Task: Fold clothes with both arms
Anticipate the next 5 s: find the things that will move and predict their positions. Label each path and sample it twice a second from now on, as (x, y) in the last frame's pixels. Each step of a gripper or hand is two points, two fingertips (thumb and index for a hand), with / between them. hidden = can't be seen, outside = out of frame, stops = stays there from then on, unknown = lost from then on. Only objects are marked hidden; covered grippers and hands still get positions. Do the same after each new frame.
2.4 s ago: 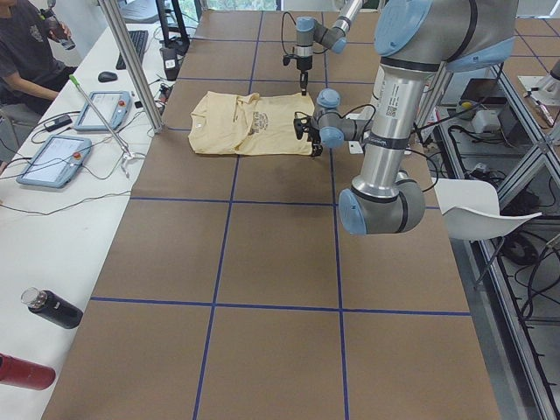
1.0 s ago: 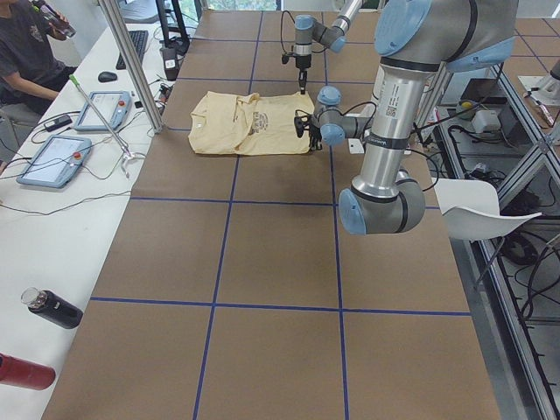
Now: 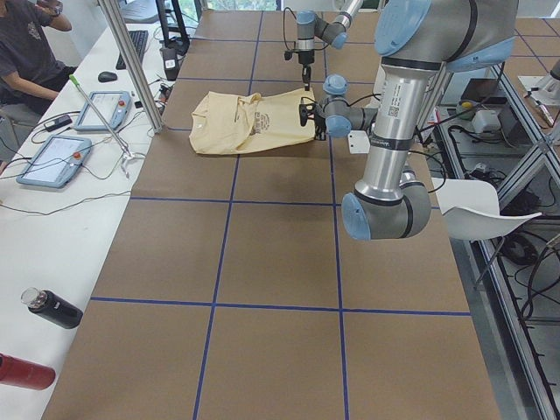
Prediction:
pale yellow T-shirt: (252, 123) (260, 123) (268, 124) (270, 124) (264, 123) (258, 123) (255, 122) stops
hand on the left: (66, 93)/(71, 97) (66, 93)/(71, 97) (66, 93)/(71, 97) (66, 93)/(71, 97) (66, 93)/(71, 97) (66, 93)/(71, 97) (64, 83)/(70, 88) (60, 66)/(69, 71) (56, 49)/(67, 55) (56, 43)/(67, 49) (58, 44)/(69, 50)
hand on the right: (46, 5)/(53, 3) outside outside outside outside outside outside outside (61, 50)/(68, 52) (64, 50)/(71, 53) (68, 49)/(75, 54)
robot's left gripper: (316, 139)/(316, 139) (330, 137)/(330, 136) (344, 127)/(344, 127) (325, 124)/(325, 124) (305, 119)/(305, 119) (281, 122)/(281, 121) (270, 119)/(270, 119) (261, 124)/(261, 123) (248, 126)/(248, 126) (238, 138)/(238, 138) (234, 143)/(234, 142)
robot's right gripper: (308, 91)/(308, 91) (320, 84)/(320, 84) (327, 82)/(327, 82) (302, 74)/(302, 74) (283, 63)/(284, 63) (277, 59)/(277, 59) (274, 60)/(274, 60) (265, 64)/(265, 64) (257, 67)/(257, 67) (248, 73)/(248, 73) (239, 81)/(239, 81)

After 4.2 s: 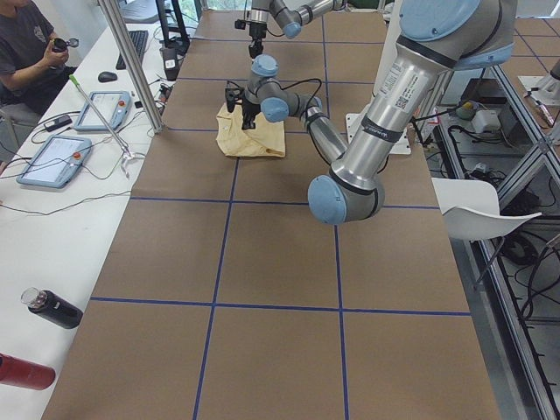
hand on the left: (55, 43)/(66, 49) (57, 43)/(68, 50) (58, 44)/(70, 50) (61, 45)/(72, 51) (72, 48)/(82, 53) (83, 50)/(91, 56) (91, 52)/(97, 57) (88, 50)/(94, 56) (85, 47)/(90, 55) (73, 65)/(78, 69) (66, 87)/(71, 91)
hand on the right: (61, 50)/(68, 52) (65, 50)/(72, 53) (69, 49)/(76, 54) (77, 47)/(84, 52) (109, 35)/(117, 37) (142, 23)/(150, 23) (160, 15)/(167, 12) (133, 17)/(140, 16) (106, 20)/(113, 19) (83, 49)/(89, 52) (81, 61)/(85, 66)
robot's left gripper: (244, 129)/(244, 129) (236, 142)/(236, 142) (233, 141)/(233, 141) (228, 144)/(228, 143) (225, 146)/(225, 146) (225, 144)/(225, 144) (225, 147)/(224, 140) (226, 150)/(223, 132) (225, 145)/(223, 126) stops
robot's right gripper: (255, 69)/(255, 69) (244, 75)/(244, 75) (238, 83)/(238, 83) (236, 86)/(236, 86) (235, 87)/(235, 87) (234, 87)/(234, 87) (232, 87)/(233, 87) (228, 86)/(235, 83) (232, 87)/(241, 84) (248, 87)/(258, 84) (260, 93)/(269, 89)

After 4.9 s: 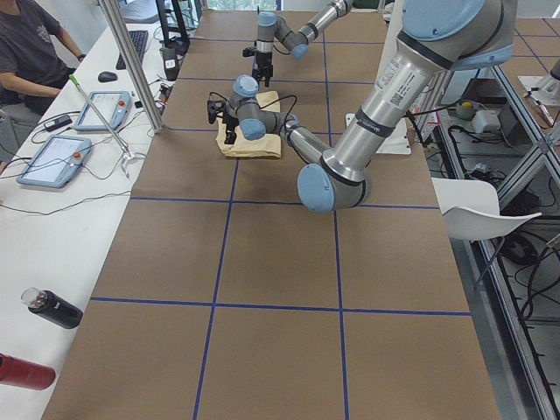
pale yellow T-shirt: (249, 125) (249, 125) (249, 125) (249, 125) (250, 125) (257, 126) (274, 127) (285, 129) (293, 130) stops
hand on the left: (67, 90)/(72, 94) (63, 76)/(69, 81) (59, 61)/(67, 66) (56, 50)/(66, 56) (65, 65)/(72, 70) (71, 67)/(76, 72) (72, 52)/(77, 58) (88, 47)/(93, 53) (111, 47)/(116, 52) stops
hand on the right: (82, 62)/(87, 66) (75, 58)/(80, 63) (68, 55)/(73, 60) (62, 52)/(68, 58) (65, 59)/(70, 64) (68, 56)/(73, 59) (71, 37)/(77, 38) (67, 21)/(69, 19) (59, 4)/(55, 1) stops
robot's left gripper: (227, 143)/(225, 125) (227, 143)/(225, 125) (227, 143)/(225, 125) (227, 144)/(225, 125) (227, 145)/(225, 127) (227, 146)/(225, 127) (227, 144)/(225, 125) (229, 139)/(228, 119) (230, 139)/(229, 120) (238, 147)/(236, 128) (252, 158)/(251, 137)
robot's right gripper: (257, 91)/(267, 88) (270, 97)/(279, 93) (273, 100)/(281, 96) (274, 101)/(280, 97) (276, 98)/(277, 98) (286, 98)/(287, 98) (314, 104)/(315, 104) (333, 109)/(333, 108) (331, 107)/(337, 103) (296, 96)/(307, 95) (268, 80)/(279, 81)

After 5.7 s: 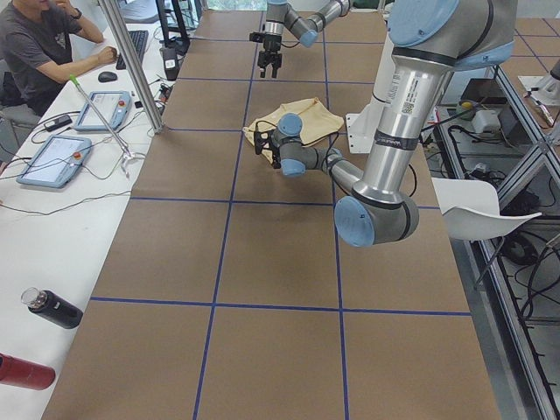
hand on the left: (111, 48)/(117, 52) (111, 48)/(117, 52) (111, 48)/(117, 52) (111, 48)/(117, 52) (111, 48)/(117, 52) (111, 48)/(117, 52) (111, 48)/(117, 52) (111, 48)/(117, 52) (111, 47)/(117, 51) (109, 40)/(115, 43) (107, 35)/(113, 37)
hand on the right: (58, 4)/(53, 0) (58, 4)/(53, 0) (58, 4)/(53, 0) (58, 4)/(53, 0) (58, 4)/(53, 0) (58, 4)/(53, 0) (58, 4)/(53, 0) (57, 5)/(52, 0) (63, 9)/(58, 6) (88, 26)/(90, 25) (106, 39)/(113, 40)
robot's left gripper: (273, 164)/(271, 145) (273, 166)/(271, 148) (272, 165)/(270, 148) (271, 163)/(270, 151) (270, 164)/(268, 152) (270, 160)/(269, 156) (271, 161)/(270, 158) (271, 166)/(270, 153) (273, 166)/(271, 154) (273, 165)/(271, 155) (272, 161)/(272, 161)

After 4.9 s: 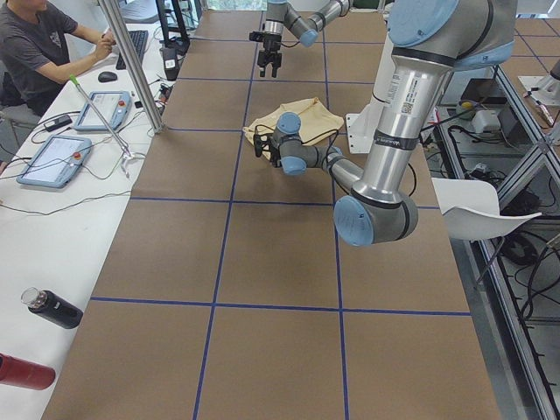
pale yellow T-shirt: (293, 130) (292, 131) (291, 132) (289, 132) (281, 134) (274, 136) (270, 137) stops
hand on the left: (108, 35)/(113, 37) (105, 34)/(112, 36) (103, 33)/(110, 36) (102, 32)/(110, 35) (104, 33)/(111, 36) (107, 34)/(113, 37) (109, 38)/(116, 42) (112, 45)/(120, 49) stops
robot's left gripper: (272, 161)/(272, 161) (271, 159)/(271, 159) (262, 159)/(262, 159) (247, 155)/(247, 155) (231, 152)/(231, 152) (220, 155)/(220, 155) (216, 151)/(216, 150) (214, 151)/(213, 147) (207, 163)/(206, 147) (204, 166)/(204, 146) (210, 163)/(211, 142)
robot's right gripper: (263, 78)/(274, 78) (263, 78)/(273, 78) (263, 78)/(273, 78) (263, 78)/(273, 78) (262, 79)/(273, 79) (263, 80)/(273, 80) (263, 81)/(274, 81) (262, 81)/(273, 81) (265, 85)/(274, 85) (274, 97)/(281, 93) (286, 108)/(288, 99)

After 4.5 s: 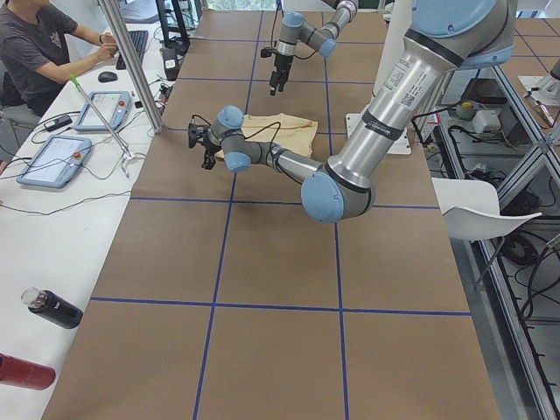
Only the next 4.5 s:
robot's right gripper: (273, 96)/(280, 93) (285, 108)/(287, 99) (297, 118)/(295, 106) (302, 127)/(299, 114) (301, 129)/(298, 115) (302, 126)/(300, 113) (303, 122)/(301, 108) (298, 116)/(295, 102) (286, 113)/(282, 100) (269, 126)/(266, 112)

